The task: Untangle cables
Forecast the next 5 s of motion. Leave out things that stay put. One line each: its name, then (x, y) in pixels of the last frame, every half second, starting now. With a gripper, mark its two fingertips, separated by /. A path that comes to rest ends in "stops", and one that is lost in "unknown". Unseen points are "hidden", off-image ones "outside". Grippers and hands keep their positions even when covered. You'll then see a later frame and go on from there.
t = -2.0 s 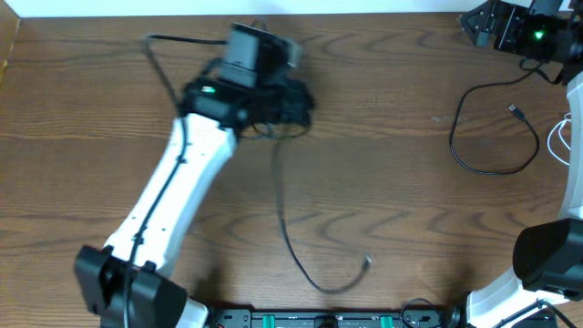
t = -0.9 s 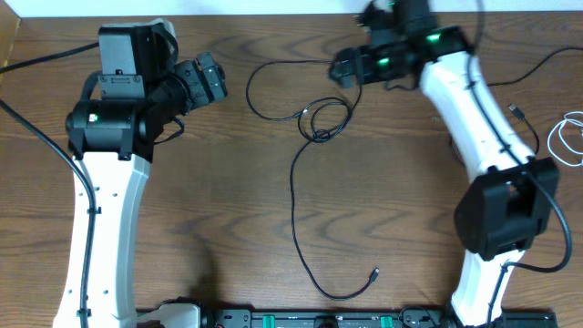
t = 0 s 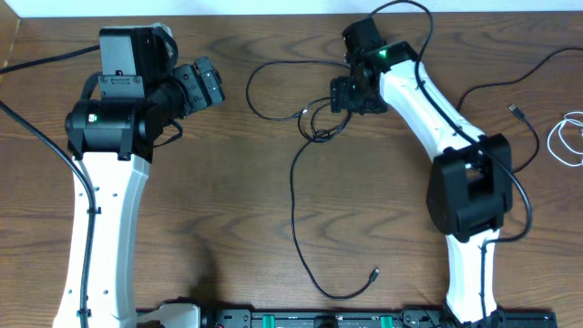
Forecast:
long black cable: (311, 142) (310, 140) (334, 127) (348, 118) hidden (576, 220) (567, 173) (550, 136) (552, 123) stops
robot's right gripper: (333, 106)/(362, 107) (337, 117)/(344, 117) (347, 107)/(347, 107) (521, 6)/(521, 6) outside outside outside outside outside (471, 74)/(526, 79) (462, 95)/(518, 98)

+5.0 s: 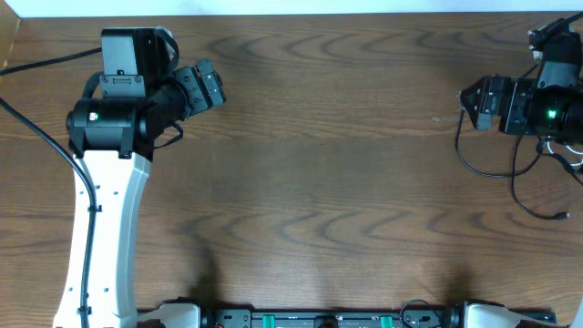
robot's left gripper: (174, 97)/(219, 81) (174, 97)/(219, 81) (174, 97)/(219, 81) (174, 97)/(219, 81) (174, 97)/(219, 81) (174, 97)/(219, 81) (167, 99)/(213, 82) (147, 123)/(200, 119) (151, 176)/(199, 171) (156, 189)/(203, 183) (157, 190)/(203, 184)
robot's right gripper: (462, 95)/(518, 98) (462, 113)/(522, 108) (444, 172)/(500, 164) (431, 181)/(483, 172) (426, 187)/(476, 179) stops

